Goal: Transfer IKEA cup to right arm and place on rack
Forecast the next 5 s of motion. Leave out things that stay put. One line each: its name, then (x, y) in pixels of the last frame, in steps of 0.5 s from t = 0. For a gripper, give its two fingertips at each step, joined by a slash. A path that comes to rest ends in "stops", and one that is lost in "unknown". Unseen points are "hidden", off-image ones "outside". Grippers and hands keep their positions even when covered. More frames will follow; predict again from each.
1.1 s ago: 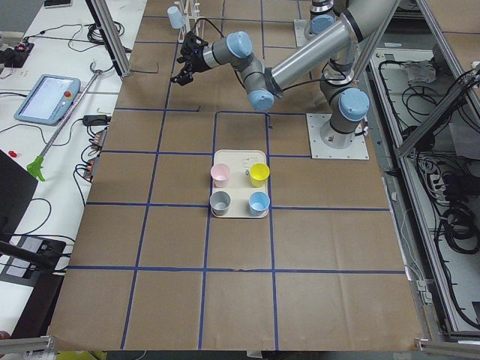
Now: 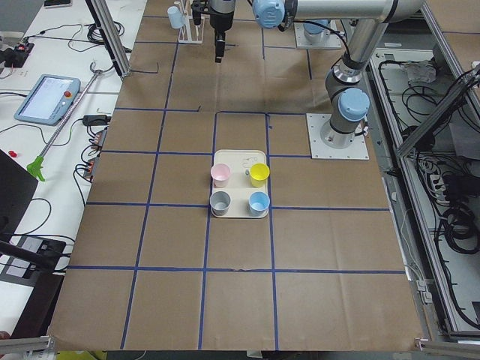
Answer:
robot's right gripper: outside outside outside outside outside outside outside outside (216, 8)/outside (236, 2)/outside outside

